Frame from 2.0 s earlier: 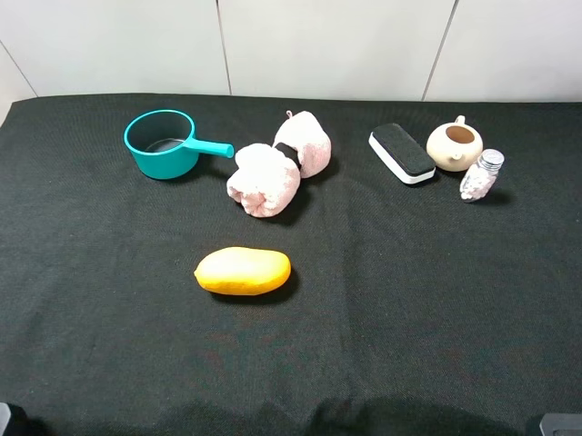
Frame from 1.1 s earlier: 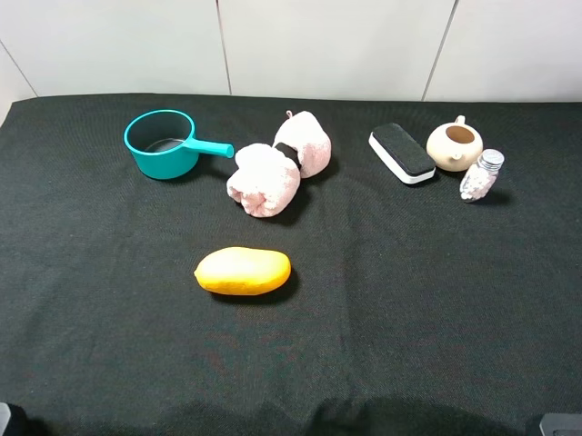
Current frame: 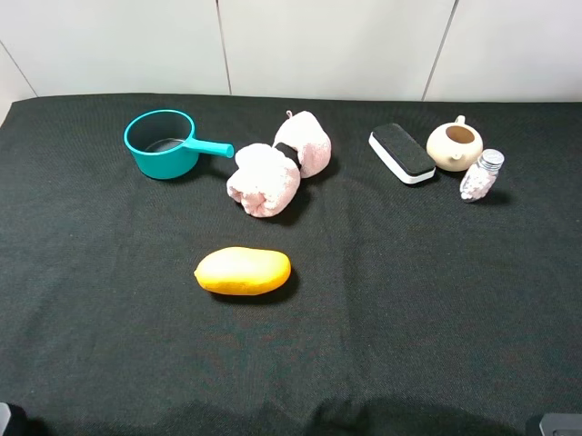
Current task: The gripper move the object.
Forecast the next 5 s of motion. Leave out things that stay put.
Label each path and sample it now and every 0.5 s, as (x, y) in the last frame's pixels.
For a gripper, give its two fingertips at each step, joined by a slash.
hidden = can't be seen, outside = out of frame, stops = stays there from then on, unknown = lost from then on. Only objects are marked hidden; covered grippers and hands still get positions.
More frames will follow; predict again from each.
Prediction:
black robot gripper: outside (553, 88)/(550, 73) (519, 84)/(515, 71) (476, 104)/(473, 93) (417, 129)/(412, 116) (374, 158)/(360, 148) (344, 196)/(324, 184) (307, 245)/(292, 212) (290, 274)/(281, 232) (278, 289)/(273, 243) (258, 298)/(260, 249)

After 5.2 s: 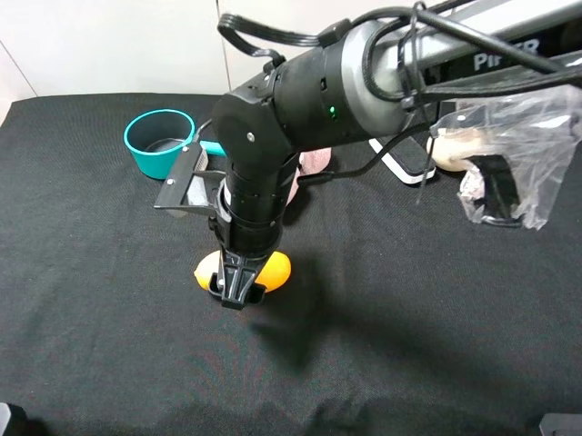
yellow mango: (243, 271) (243, 271) (243, 271) (243, 271) (243, 271) (243, 271) (244, 270) (247, 269) (246, 261) (248, 240) (282, 202)
black robot gripper: (250, 302)/(255, 252) (247, 302)/(253, 252) (244, 301)/(252, 251) (246, 302)/(252, 252) (249, 304)/(253, 253) (251, 306)/(254, 254) (252, 304)/(255, 255) (253, 297)/(258, 254) (250, 286)/(258, 247) (249, 266)/(262, 227) (277, 231)/(296, 194)

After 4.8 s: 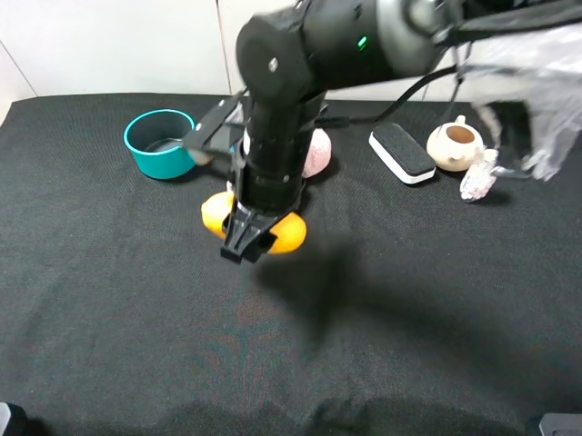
yellow mango: (254, 223) (313, 179) (361, 141) (367, 145) (372, 150) (372, 157) (371, 170) (372, 169) (371, 167) (371, 171) (371, 172)
black robot gripper: (253, 253)/(269, 213) (303, 207)/(325, 174) (346, 171)/(374, 139) (351, 172)/(379, 142) (356, 173)/(385, 144) (356, 179)/(386, 150) (356, 191)/(386, 162) (356, 190)/(386, 160) (356, 188)/(386, 159) (358, 195)/(387, 165) (358, 196)/(387, 165)

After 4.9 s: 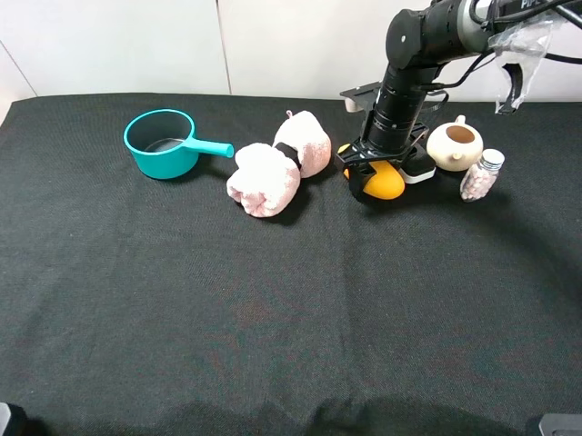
black robot gripper: (358, 196)/(387, 165) (359, 196)/(388, 165) (357, 197)/(390, 166) (350, 198)/(397, 169) (350, 198)/(398, 169) (357, 169)/(407, 144) (399, 132)/(455, 106) outside outside outside outside

